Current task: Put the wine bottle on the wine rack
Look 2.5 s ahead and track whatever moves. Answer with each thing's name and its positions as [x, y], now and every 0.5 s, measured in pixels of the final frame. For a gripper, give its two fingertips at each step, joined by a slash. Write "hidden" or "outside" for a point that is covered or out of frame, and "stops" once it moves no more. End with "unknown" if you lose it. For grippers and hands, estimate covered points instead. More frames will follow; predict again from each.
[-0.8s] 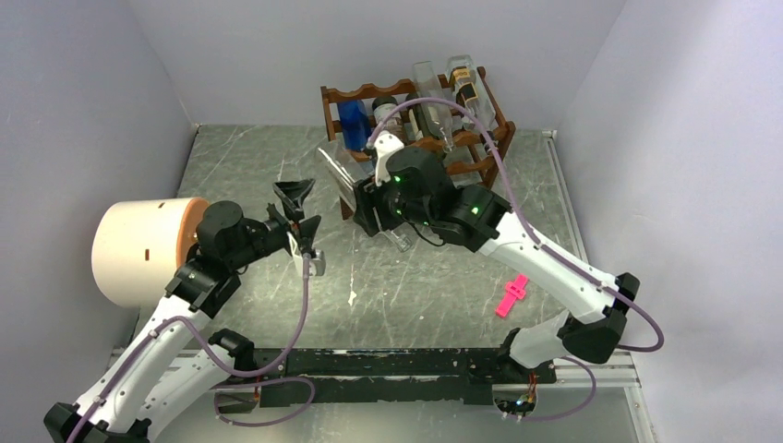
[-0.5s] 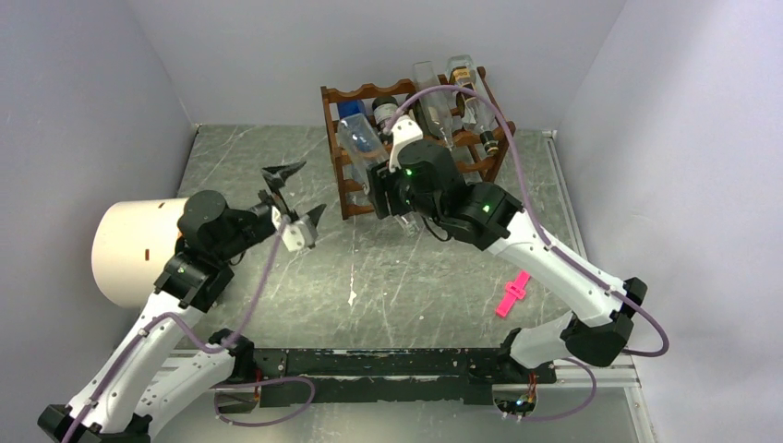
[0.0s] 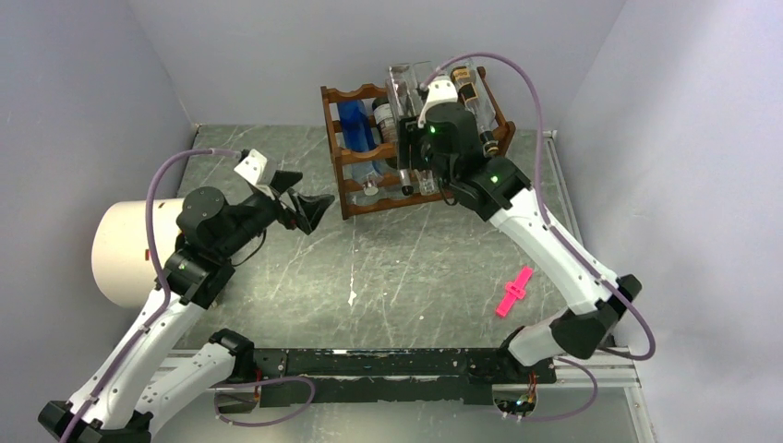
clear glass bottle: [411, 122] [401, 109] [397, 108] stops
robot's left gripper: [302, 174]/[332, 195] [297, 195]/[327, 195] [302, 200]/[331, 205] [310, 203]/[338, 211] [310, 197]/[339, 205] [296, 185]/[328, 194]
robot's right gripper: [399, 145]/[424, 140] [392, 129]/[414, 124] [388, 124]/[410, 120] [386, 127]/[407, 123] [381, 119]/[415, 113] [416, 140]/[453, 136]

